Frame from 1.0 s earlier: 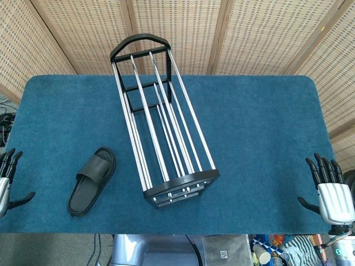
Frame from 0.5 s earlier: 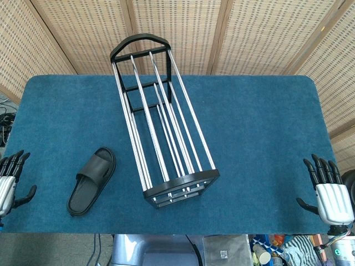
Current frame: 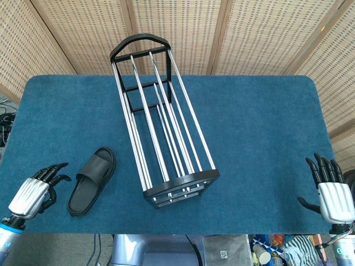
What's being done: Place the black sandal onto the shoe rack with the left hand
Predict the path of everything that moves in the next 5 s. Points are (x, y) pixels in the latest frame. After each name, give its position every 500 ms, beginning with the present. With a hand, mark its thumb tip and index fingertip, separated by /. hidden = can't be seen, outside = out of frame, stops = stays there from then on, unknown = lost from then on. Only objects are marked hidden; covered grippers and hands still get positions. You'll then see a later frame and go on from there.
black sandal: (92, 181) (92, 181) (92, 181) (88, 173) (85, 165) (84, 162) (84, 162) (84, 162) (84, 162) (87, 161) (83, 155)
left robot hand: (51, 188)/(70, 180) (76, 212)/(89, 218) (87, 216)/(97, 226) (75, 199)/(86, 209) (57, 182)/(69, 178) (44, 183)/(54, 150) (48, 170)/(62, 136) (58, 168)/(75, 137) (67, 170)/(85, 140) (73, 171)/(86, 145) (69, 167)/(79, 141)

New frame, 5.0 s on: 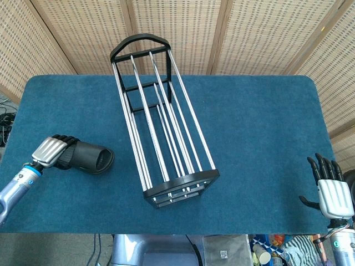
black sandal: (83, 155) (84, 142) (96, 128) (121, 127) (131, 121) (138, 119) (146, 120) stops
left robot hand: (69, 167)/(79, 141) (72, 157)/(78, 127) (89, 144)/(90, 114) (113, 143)/(113, 115) (123, 138)/(123, 110) (130, 136)/(130, 108) (135, 136)/(136, 108) (136, 136)/(138, 106) (134, 139)/(136, 103) (128, 140)/(127, 105) (104, 144)/(106, 108)
right robot hand: (300, 197)/(308, 157) (299, 197)/(307, 158) (298, 197)/(306, 158) (300, 197)/(309, 158) (303, 196)/(313, 156) (304, 194)/(314, 155) (304, 194)/(315, 155) (305, 195)/(316, 155) (304, 195)/(315, 155) (303, 196)/(313, 157) (301, 198)/(311, 158)

